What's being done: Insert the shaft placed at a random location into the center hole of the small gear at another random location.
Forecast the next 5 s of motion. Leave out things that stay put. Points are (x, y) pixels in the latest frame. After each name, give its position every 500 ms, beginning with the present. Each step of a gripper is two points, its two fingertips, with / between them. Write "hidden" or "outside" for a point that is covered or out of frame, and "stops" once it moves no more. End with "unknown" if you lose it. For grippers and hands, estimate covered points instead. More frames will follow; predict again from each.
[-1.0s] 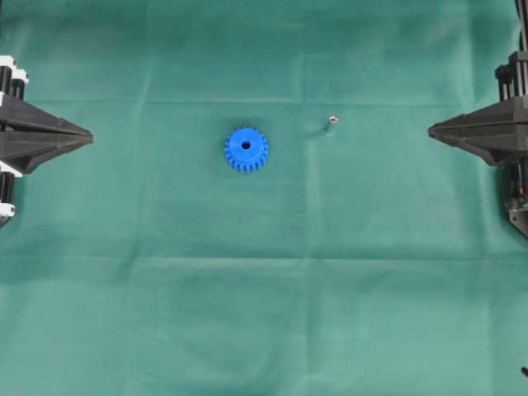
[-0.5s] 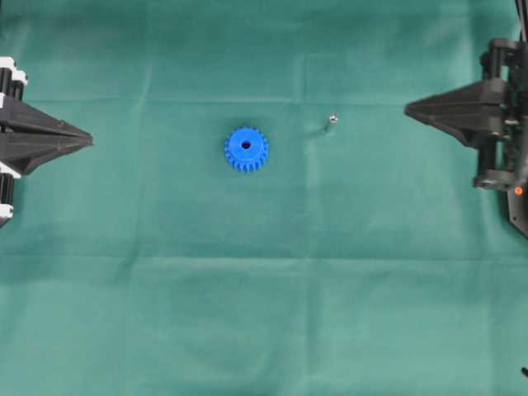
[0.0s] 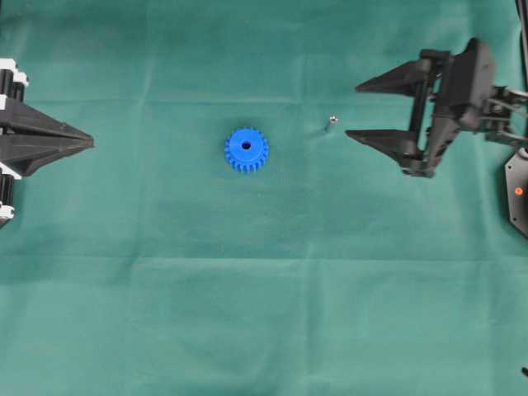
small metal shaft: (331, 125) (331, 125) (331, 125) (331, 120) (332, 114) (326, 110) (292, 119) (261, 127) (246, 130) (245, 132) (244, 136)
robot's right gripper: (343, 133)/(353, 83) (323, 130)/(334, 87) (320, 129)/(329, 96) (322, 120)/(324, 113) (323, 108)/(325, 100) (321, 104)/(323, 97) (278, 115)/(280, 108) (241, 126)/(242, 117) (233, 127)/(234, 119) (232, 129)/(233, 122) (230, 134)/(231, 127)

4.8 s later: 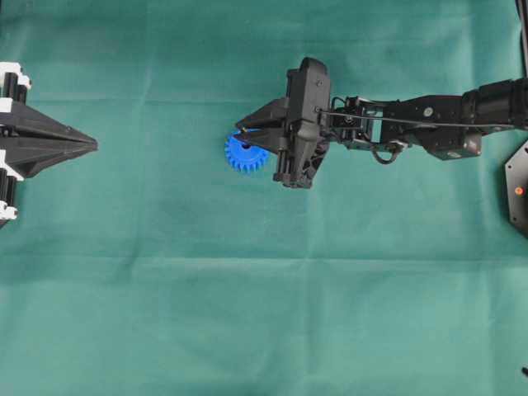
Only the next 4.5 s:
small metal shaft: (244, 136) (243, 136) (243, 136) (243, 139) (245, 143) (247, 146) stops
robot's right gripper: (230, 134)/(231, 127) (230, 134)/(231, 126) (229, 133)/(230, 125) (231, 138)/(232, 131) (232, 141)/(233, 133) (234, 145)/(235, 138) (234, 145)/(235, 138) (232, 165)/(237, 121) (231, 157)/(237, 111) (235, 154)/(241, 108)

